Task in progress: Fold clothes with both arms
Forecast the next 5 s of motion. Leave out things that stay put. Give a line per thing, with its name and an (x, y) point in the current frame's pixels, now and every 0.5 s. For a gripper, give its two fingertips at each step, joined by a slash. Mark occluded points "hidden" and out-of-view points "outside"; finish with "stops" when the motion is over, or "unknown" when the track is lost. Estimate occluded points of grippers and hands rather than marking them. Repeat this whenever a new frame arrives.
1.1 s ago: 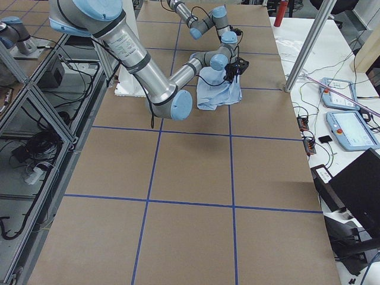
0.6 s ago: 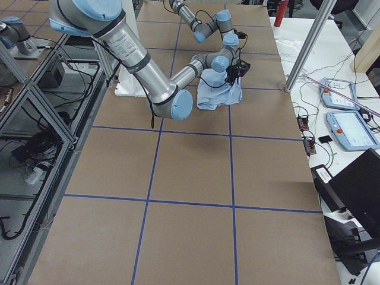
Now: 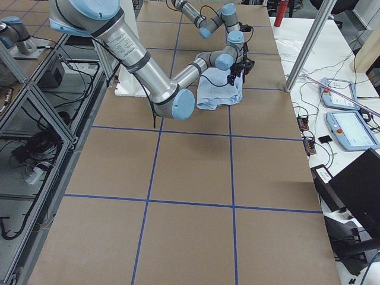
robot's left gripper: (238, 59)/(244, 60) (236, 50)/(242, 52) (232, 30)/(234, 33) (233, 6)/(231, 12) outside outside outside outside outside stops
robot's right gripper: (237, 79)/(232, 86) (238, 74)/(232, 84) (237, 84)/(236, 95) (239, 110)/(242, 122) (225, 150)/(230, 167) (214, 163)/(217, 182) (211, 168)/(213, 187) (209, 169)/(211, 189) (207, 172)/(208, 193) (205, 178)/(204, 199) (204, 180)/(200, 201)

